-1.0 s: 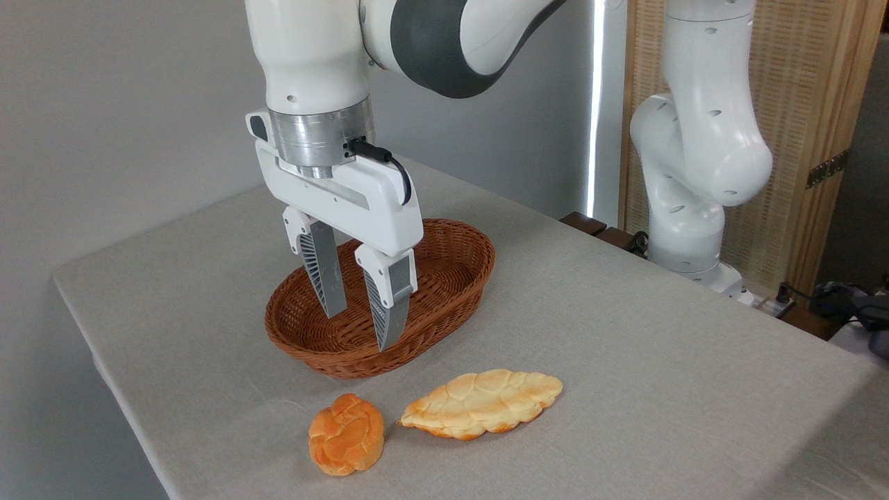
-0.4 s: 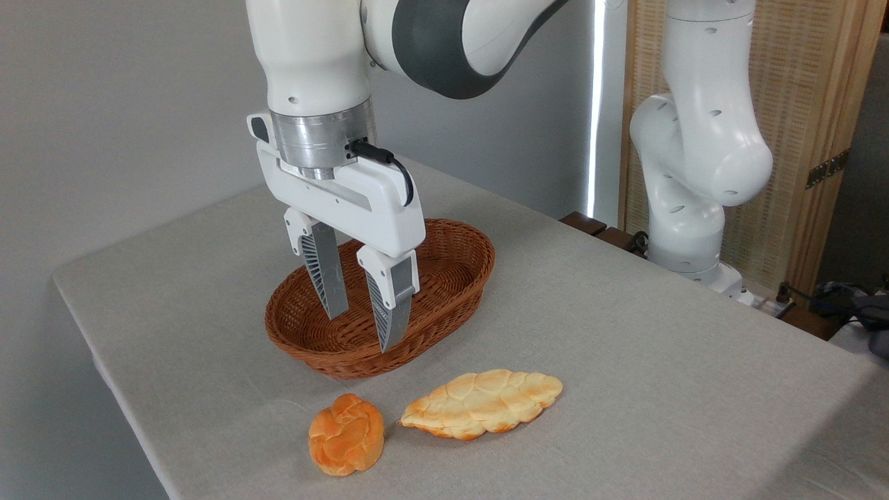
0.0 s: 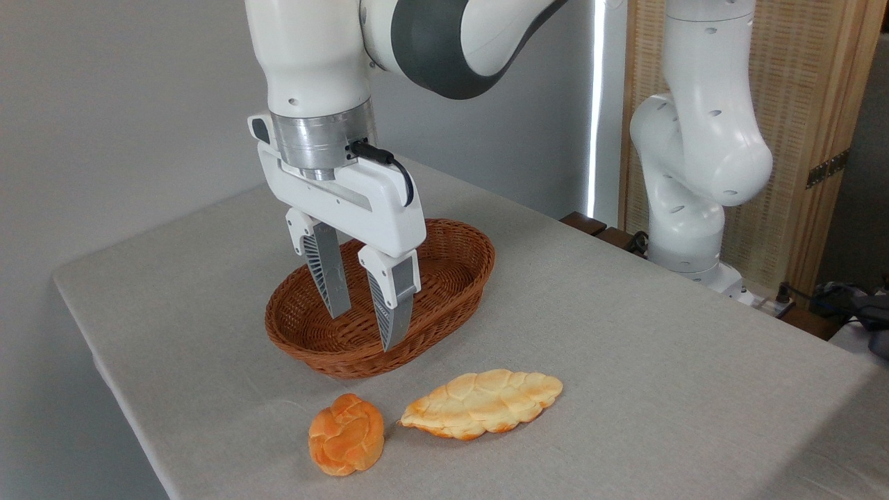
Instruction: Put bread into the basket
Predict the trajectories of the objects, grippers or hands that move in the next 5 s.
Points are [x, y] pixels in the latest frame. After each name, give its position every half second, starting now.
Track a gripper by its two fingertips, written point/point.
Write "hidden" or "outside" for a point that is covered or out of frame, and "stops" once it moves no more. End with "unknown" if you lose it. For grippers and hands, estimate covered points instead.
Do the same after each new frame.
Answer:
round orange bread roll: [346, 435] [346, 435] [346, 435] [346, 434] [344, 433] [346, 436] [338, 432] [318, 377] [330, 310] [341, 330] [345, 332]
robot gripper: [335, 318]/[386, 351] [337, 317]/[388, 350] [317, 354]/[367, 390] [309, 400]/[359, 438] [314, 425]/[363, 462] [320, 428]/[354, 456] [314, 420]/[342, 444] [293, 363]/[321, 387] [306, 292]/[331, 314] [308, 289]/[340, 314] [314, 315]/[360, 345]

